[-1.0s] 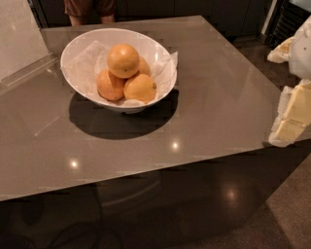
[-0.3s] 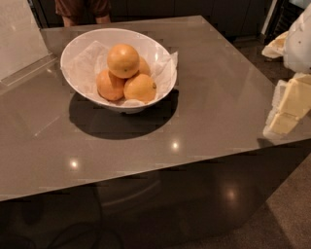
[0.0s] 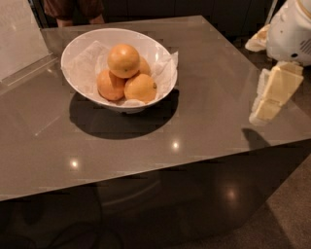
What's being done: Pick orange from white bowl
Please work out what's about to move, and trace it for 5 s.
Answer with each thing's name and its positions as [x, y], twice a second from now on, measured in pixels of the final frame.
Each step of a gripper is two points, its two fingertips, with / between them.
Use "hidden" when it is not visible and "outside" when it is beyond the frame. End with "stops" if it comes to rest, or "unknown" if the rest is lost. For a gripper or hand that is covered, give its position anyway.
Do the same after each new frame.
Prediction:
robot gripper: [256, 122]/[247, 46] [227, 105]/[214, 40] [200, 93]/[184, 38] [196, 90]/[181, 35] [185, 85]/[170, 32] [170, 77]/[154, 28] [155, 70]/[138, 23] [141, 73]/[127, 29] [134, 74]/[121, 30] [127, 80]/[111, 40] [126, 80]/[110, 44]

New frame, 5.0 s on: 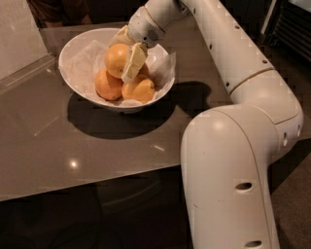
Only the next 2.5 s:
orange: [121, 61] [118, 59] [117, 58] [117, 57] [124, 43] [132, 31]
robot gripper: [126, 80]/[110, 44] [120, 76]/[111, 45] [119, 75]/[112, 46] [118, 74]/[111, 44] [123, 65]/[117, 31] [129, 56]/[123, 19]

